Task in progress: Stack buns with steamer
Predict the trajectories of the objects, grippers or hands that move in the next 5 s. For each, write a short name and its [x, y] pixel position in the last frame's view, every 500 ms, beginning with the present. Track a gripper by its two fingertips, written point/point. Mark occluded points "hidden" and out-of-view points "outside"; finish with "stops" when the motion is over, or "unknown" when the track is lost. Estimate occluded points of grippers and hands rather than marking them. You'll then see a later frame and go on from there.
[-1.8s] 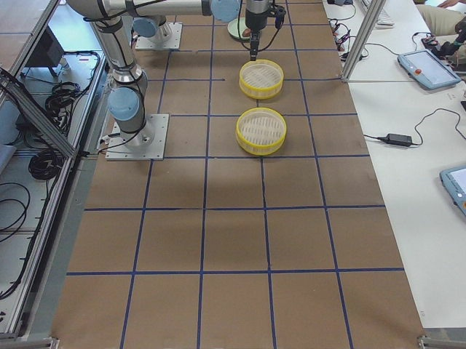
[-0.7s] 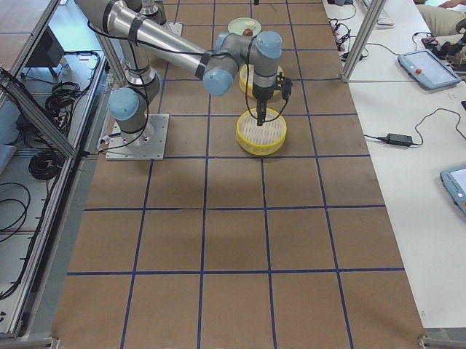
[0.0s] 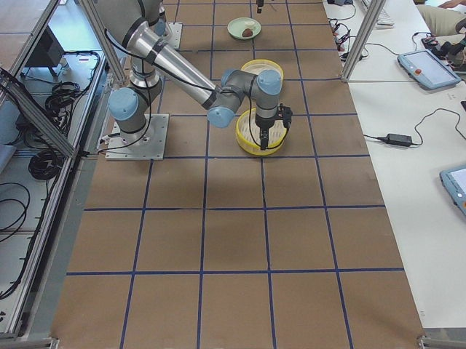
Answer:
yellow steamer basket: [261, 131] [261, 131] [261, 131] [261, 131] [261, 131] [259, 131] [258, 130] [257, 129] [256, 127] [256, 119] [256, 109]
white bun: [250, 25] [250, 25] [250, 25] [250, 25] [251, 25] [257, 29] [263, 35] [265, 46] [265, 60] hidden hidden
robot's left gripper: [258, 6]/[259, 14] [258, 9]/[259, 17] [251, 16]/[253, 24] [247, 21]/[250, 28] [249, 24]/[250, 25] [254, 12]/[254, 13] [263, 25]/[263, 26] [263, 54]/[264, 55] [263, 64]/[266, 66] [261, 62]/[267, 67] [261, 59]/[267, 64]
robot's right gripper: [263, 134]/[263, 150] [262, 136]/[263, 152] [261, 137]/[263, 152] [261, 138]/[263, 152] [261, 141]/[262, 150] [262, 144]/[262, 148] [262, 144]/[262, 146] [262, 145]/[262, 146] [260, 140]/[260, 142] [259, 130]/[259, 132] [259, 125]/[260, 127]

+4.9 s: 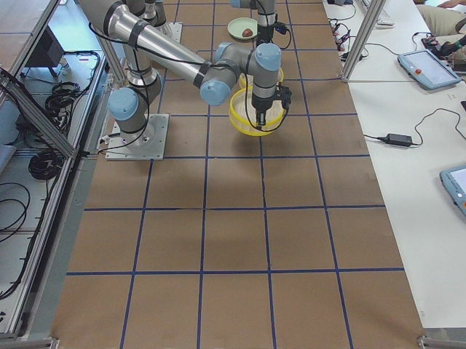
yellow steamer basket: [256, 112] [259, 92] [262, 73] [262, 70] stops
robot's left gripper: [261, 60]/[267, 65] [264, 40]/[271, 47] [262, 7]/[266, 14] [258, 4]/[261, 11] [256, 6]/[259, 14] [256, 7]/[259, 15] [256, 8]/[259, 16] [256, 8]/[259, 16] [257, 4]/[260, 12] [256, 8]/[259, 15] [261, 14]/[264, 22]
robot's right gripper: [259, 127]/[259, 129] [264, 109]/[264, 111] [262, 83]/[262, 85] [262, 77]/[261, 79] [261, 77]/[260, 78] [261, 78]/[261, 79] [261, 79]/[260, 80] [260, 78]/[259, 82] [262, 67]/[260, 79] [261, 72]/[259, 85] [262, 71]/[260, 85]

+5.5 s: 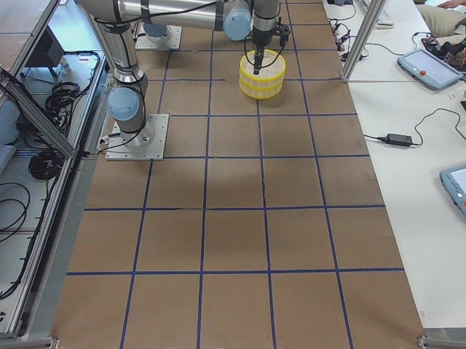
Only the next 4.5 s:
brown bun: hidden hidden [248, 33] [254, 34] [261, 37] [268, 40] [269, 52] [269, 63] stops
robot's left gripper: [256, 20]/[260, 28] [248, 26]/[252, 34] [247, 30]/[249, 34] [253, 24]/[253, 25] [263, 21]/[263, 21] [269, 38]/[270, 39] [271, 56]/[272, 57] [270, 45]/[276, 50] [262, 6]/[265, 13] outside
robot's right gripper: [258, 60]/[256, 74] [254, 53]/[253, 67] stops

